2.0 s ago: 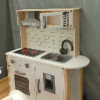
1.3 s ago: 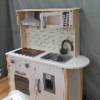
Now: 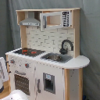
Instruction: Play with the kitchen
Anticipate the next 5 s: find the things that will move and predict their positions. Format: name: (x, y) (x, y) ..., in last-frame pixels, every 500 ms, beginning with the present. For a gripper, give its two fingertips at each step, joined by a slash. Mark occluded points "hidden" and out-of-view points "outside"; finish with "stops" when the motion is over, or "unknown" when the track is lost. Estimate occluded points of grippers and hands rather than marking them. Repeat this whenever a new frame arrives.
white toy oven door with window: (22, 84) (22, 84) (22, 84) (22, 84) (22, 84) (22, 84) (22, 84) (20, 85) (19, 86) (17, 87) (15, 87)
white robot gripper: (8, 62)/(11, 72) (13, 66)/(14, 76) (17, 70)/(17, 80) (20, 70)/(20, 81) (23, 70)/(23, 81) (23, 69)/(22, 80) (23, 69)/(23, 78) (21, 71)/(21, 77) (19, 73)/(19, 77) (16, 75)/(16, 77) (14, 75)/(14, 78)

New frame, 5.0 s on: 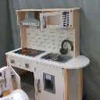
white toy oven door with window: (15, 87) (14, 87) (13, 88) (12, 88) (12, 88) (12, 88) (12, 88) stops
white robot gripper: (14, 75)/(14, 78) (13, 75)/(13, 78) (12, 75)/(12, 78) (11, 74)/(11, 78) (10, 73)/(11, 78) (10, 71)/(11, 79) (9, 70)/(10, 80) (5, 65)/(7, 76) (4, 59)/(6, 71) (4, 53)/(6, 65) (5, 47)/(7, 60)

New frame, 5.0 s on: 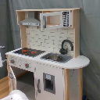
white robot gripper: (5, 47)/(7, 60) (6, 44)/(8, 57) (8, 43)/(10, 56) (9, 44)/(11, 56) (11, 45)/(13, 56) (12, 46)/(13, 57) (12, 48)/(12, 58) (12, 52)/(11, 62) (13, 56)/(11, 66) (14, 60)/(11, 69) (15, 64)/(12, 71)

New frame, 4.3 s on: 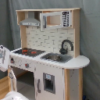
white robot gripper: (13, 59)/(11, 68) (15, 63)/(12, 70) (16, 66)/(13, 73) (18, 71)/(14, 74) (21, 78)/(17, 74) (22, 77)/(17, 74) (23, 77)/(17, 74) (24, 77)/(18, 75) (24, 78)/(19, 76) (24, 79)/(19, 77) (24, 80)/(19, 79)

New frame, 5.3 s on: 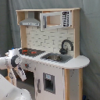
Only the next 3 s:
white toy oven door with window: (13, 88) (13, 88) (12, 88) (10, 88) (8, 88) (7, 87) (7, 87)
white robot gripper: (23, 81)/(18, 80) (21, 82)/(15, 81) (17, 83)/(12, 82) (13, 85)/(9, 82) (9, 85)/(6, 83) (7, 85)/(4, 82) (7, 83)/(4, 81)

